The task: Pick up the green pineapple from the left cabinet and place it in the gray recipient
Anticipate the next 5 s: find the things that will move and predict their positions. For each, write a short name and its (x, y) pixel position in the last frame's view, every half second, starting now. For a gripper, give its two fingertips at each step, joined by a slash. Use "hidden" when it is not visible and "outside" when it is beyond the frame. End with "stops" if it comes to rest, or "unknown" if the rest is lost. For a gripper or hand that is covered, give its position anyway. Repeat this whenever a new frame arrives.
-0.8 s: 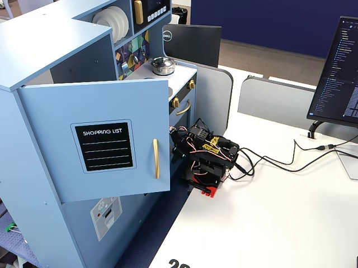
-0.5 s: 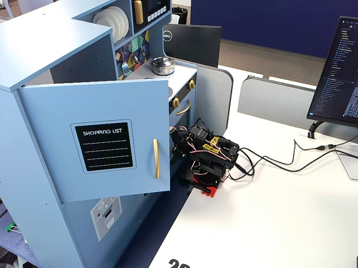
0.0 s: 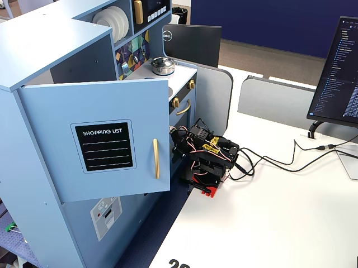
green toy pineapple: hidden hidden hidden hidden hidden hidden hidden hidden hidden (148, 77) (129, 79)
gripper: (172, 163)/(171, 161) (164, 170)/(162, 167) (151, 165)/(145, 156) (146, 162)/(140, 153) (141, 159)/(134, 149) (135, 156)/(128, 145) (133, 154)/(128, 145) (136, 147)/(134, 141) (154, 114)/(154, 108) (145, 87)/(147, 82) (135, 97)/(136, 91)

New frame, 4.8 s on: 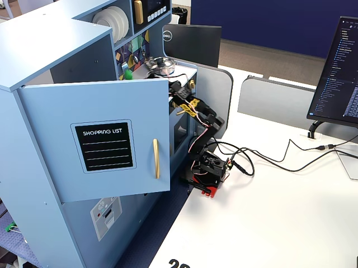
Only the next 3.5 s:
gripper: (128, 89)/(129, 84) (145, 107)/(145, 103) (162, 125)/(161, 122) (170, 147)/(168, 144) (169, 159)/(168, 157) (174, 164)/(172, 162) stops

